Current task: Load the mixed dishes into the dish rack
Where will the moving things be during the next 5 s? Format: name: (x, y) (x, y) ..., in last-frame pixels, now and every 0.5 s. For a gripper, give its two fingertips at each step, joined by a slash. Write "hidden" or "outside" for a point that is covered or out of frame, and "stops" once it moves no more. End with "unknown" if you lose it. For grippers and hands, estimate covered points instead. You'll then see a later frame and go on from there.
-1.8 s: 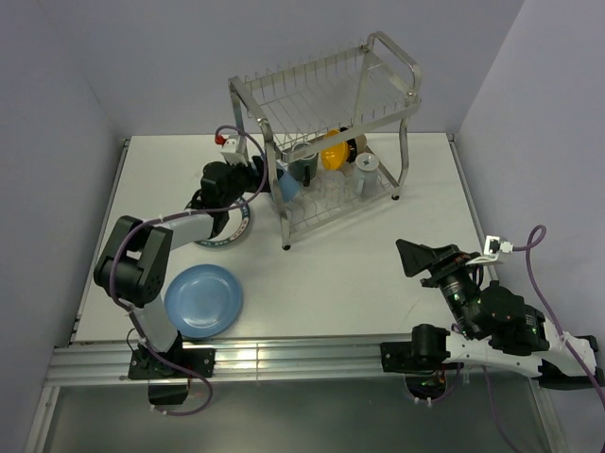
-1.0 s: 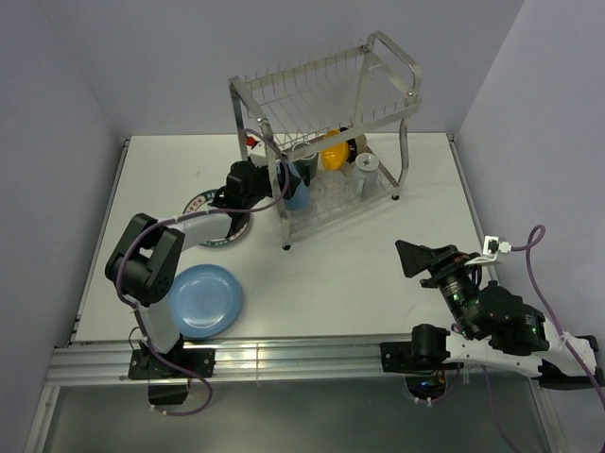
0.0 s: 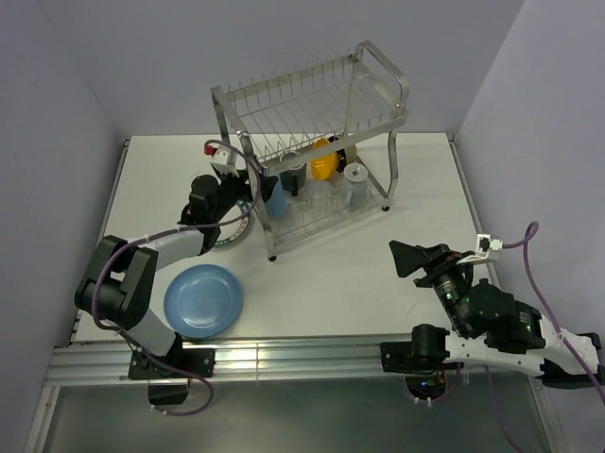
white plate with green rim: (217, 218) (217, 218) (217, 218) (217, 218) (217, 218) (218, 218) (218, 219) (217, 215) (197, 212) (161, 207) (145, 183)
robot's left gripper: (253, 173)/(277, 178) (247, 178)/(264, 182) (240, 194)/(249, 188) (243, 195)/(250, 189) (227, 193)/(237, 187) (165, 200)/(179, 176) (180, 236)/(189, 215) (192, 219)/(192, 219) (168, 233)/(168, 232) (130, 222)/(130, 222) (82, 195)/(82, 195)
robot's right gripper: (392, 240)/(414, 245) (394, 241)/(416, 246) (395, 242)/(417, 247) (392, 243)/(414, 248) (390, 244)/(412, 248) (379, 247)/(404, 249) (376, 249)/(400, 250) (374, 249)/(399, 249) (355, 248)/(383, 247) (324, 244)/(353, 241) (278, 234)/(300, 231)

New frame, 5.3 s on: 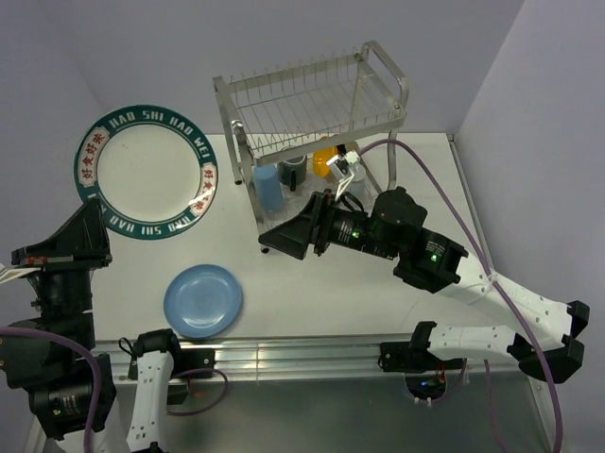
white plate with green rim: (146, 172) (194, 185) (217, 171) (298, 78) (324, 29) (319, 49) (319, 64) (324, 68) (326, 74) (322, 81) (319, 85)
robot's left gripper: (91, 197)/(91, 197) (134, 194)/(135, 194) (153, 189)/(166, 186) (106, 207)/(124, 185) (150, 227)/(167, 205) (157, 233)/(175, 211) (162, 233)/(178, 212) (162, 239)/(179, 215) (172, 257)/(187, 230) (173, 259)/(188, 232) (187, 277)/(202, 249)
robot's right gripper: (261, 236)/(275, 228) (238, 227)/(251, 210) (244, 193)/(245, 192) (318, 104)/(319, 103) (343, 50)/(345, 50) (341, 65)/(343, 65) (342, 82)/(343, 82) (346, 90)/(348, 90) (344, 96)/(349, 95) (334, 100)/(365, 98) (332, 97)/(373, 95)

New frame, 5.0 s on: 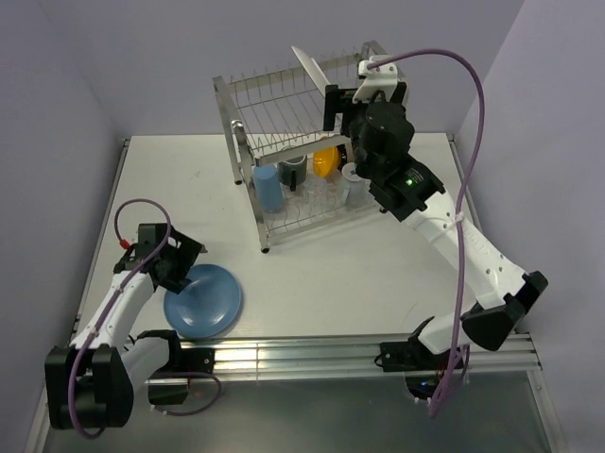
blue plate: (203, 301) (203, 301) (193, 299) (185, 300) (185, 283) (194, 287) (193, 294) (204, 306) (245, 270) (280, 163) (261, 89)
robot's left gripper: (189, 279)/(204, 251) (196, 282)/(209, 253) (195, 281)/(206, 260) (202, 267)/(203, 267) (199, 250)/(199, 250) (204, 255)/(204, 255) (205, 264)/(206, 264) (181, 264)/(200, 237) (113, 238)/(127, 206) (144, 248)/(161, 219) (165, 260)/(182, 235)
robot's right gripper: (334, 97)/(375, 95) (346, 124)/(390, 120) (360, 150)/(404, 148) (326, 188)/(368, 179) (246, 267)/(274, 244) (211, 295)/(235, 272) (207, 282)/(212, 278) (215, 293)/(219, 290) (255, 273)/(260, 269) (321, 169)/(328, 167) (280, 86)/(287, 84)

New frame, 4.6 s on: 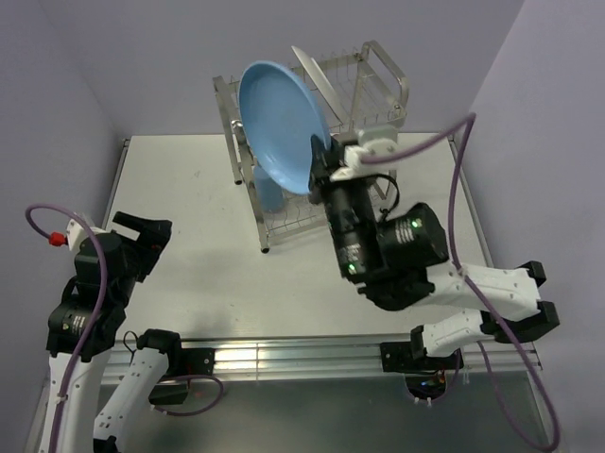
blue plate: (285, 127) (253, 74) (247, 71) (248, 81) (249, 90) (251, 90) (256, 93) (263, 95) stops
robot's left gripper: (151, 249)/(167, 222) (169, 261)/(186, 237) (175, 265)/(192, 242) (174, 267)/(191, 244) (174, 268)/(191, 244) (174, 268)/(192, 245) (174, 268)/(192, 245) (174, 268)/(192, 245) (174, 268)/(192, 245) (176, 268)/(194, 246) (187, 258)/(207, 238)
robot's right gripper: (316, 134)/(324, 133) (268, 78)/(274, 77) (264, 69)/(269, 67) (265, 81)/(269, 79) (263, 87)/(268, 85) (265, 87)/(270, 86) (266, 91)/(281, 87) (263, 99)/(290, 90) (264, 99)/(292, 89) (267, 98)/(300, 88) (300, 152)/(337, 145)

